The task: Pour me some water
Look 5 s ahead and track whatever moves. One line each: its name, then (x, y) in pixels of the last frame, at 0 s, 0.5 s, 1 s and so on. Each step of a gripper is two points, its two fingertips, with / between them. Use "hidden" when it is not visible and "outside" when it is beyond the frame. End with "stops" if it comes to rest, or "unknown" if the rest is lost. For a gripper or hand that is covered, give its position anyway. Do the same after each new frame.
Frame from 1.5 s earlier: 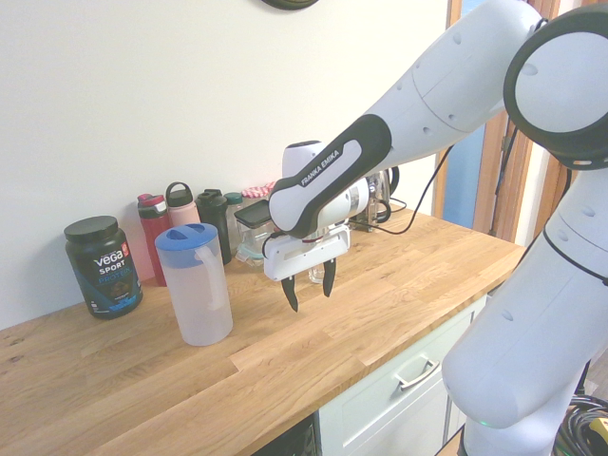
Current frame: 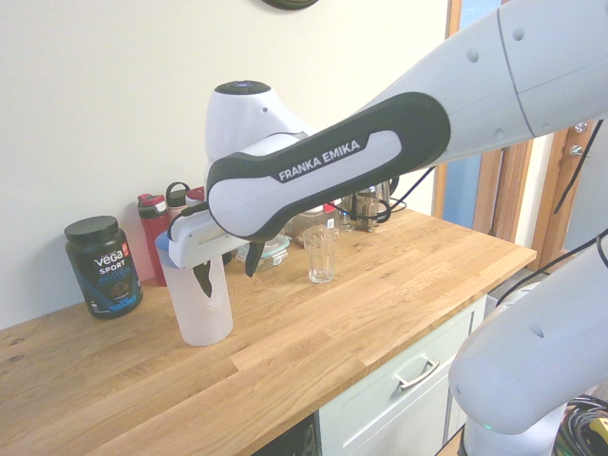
translucent pitcher with blue lid: (195, 284) (195, 284) (195, 284) (195, 284) (195, 280) (220, 259) (265, 233) (307, 222) (349, 211) (368, 211) (370, 216)
white gripper with black fingers: (210, 297)/(250, 277) (205, 292)/(239, 275) (200, 287)/(228, 273) (202, 284)/(222, 273) (209, 279)/(223, 269) (238, 249)/(250, 242) (288, 216)/(295, 212) (330, 209)/(333, 204) (372, 201)/(371, 196) (389, 199)/(387, 194) (390, 202)/(387, 197)

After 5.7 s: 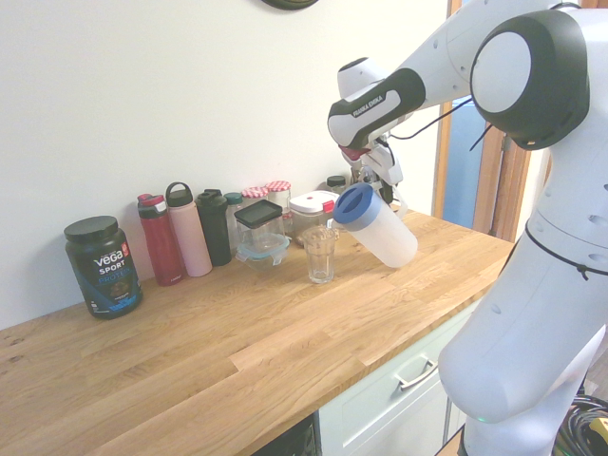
translucent pitcher with blue lid: (374, 224) (373, 218) (371, 213) (363, 204) (338, 189) (294, 209) (251, 230) (219, 249) (211, 266) (203, 283) (204, 283)
white gripper with black fingers: (391, 205)/(387, 200) (388, 202)/(383, 197) (385, 200)/(380, 194) (379, 187)/(375, 182) (358, 169)/(356, 165) (310, 195)/(314, 189) (263, 221)/(272, 213) (228, 245)/(241, 235) (220, 265)/(234, 254) (212, 285)/(227, 273) (208, 287)/(230, 276)

